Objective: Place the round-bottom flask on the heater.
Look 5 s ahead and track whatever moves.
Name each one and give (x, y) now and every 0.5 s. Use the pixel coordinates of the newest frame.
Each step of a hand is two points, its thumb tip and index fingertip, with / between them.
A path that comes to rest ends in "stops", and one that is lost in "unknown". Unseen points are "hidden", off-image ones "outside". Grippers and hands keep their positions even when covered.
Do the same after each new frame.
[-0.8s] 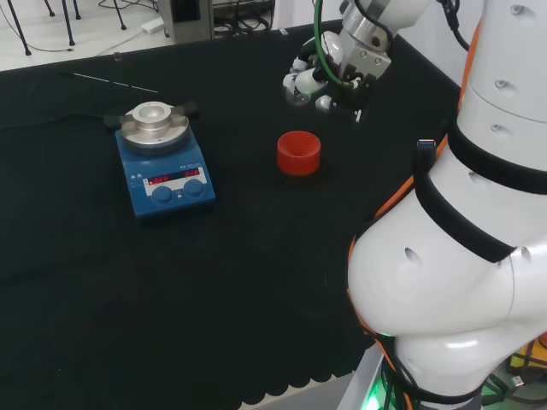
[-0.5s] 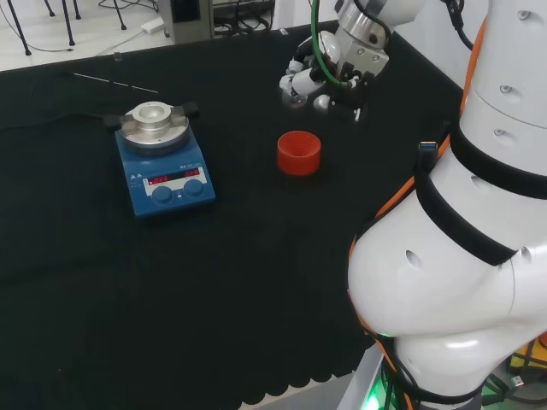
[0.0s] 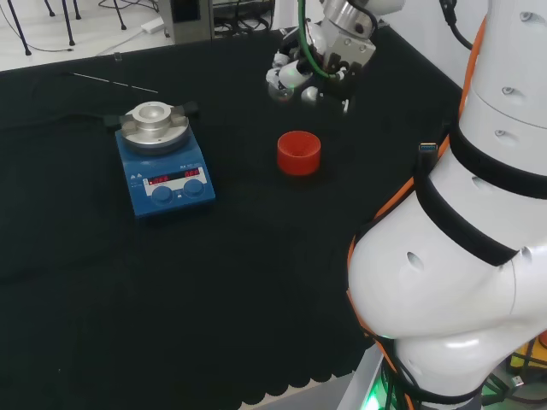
round-bottom glass flask: (280, 85) (251, 76) (225, 70) (203, 71) (183, 73) (166, 79) (158, 84) (156, 86) (152, 90) (152, 95) (150, 100)
five-fingered robot hand: (271, 77)/(279, 66) (242, 68)/(249, 56) (215, 63)/(222, 51) (193, 64)/(199, 52) (174, 66)/(179, 54) (156, 71)/(161, 60) (148, 77)/(153, 65) (145, 79)/(150, 67) (143, 84)/(147, 72) (142, 88)/(147, 76) (141, 92)/(145, 80)

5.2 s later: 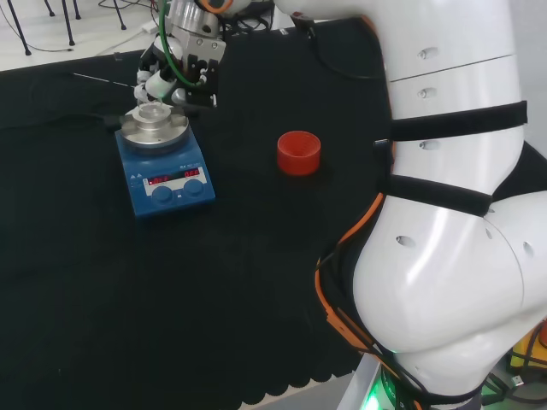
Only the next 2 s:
five-fingered robot hand: (139, 93)/(144, 81) (139, 99)/(143, 86) (141, 100)/(145, 88) (142, 98)/(144, 79) (142, 96)/(143, 70)

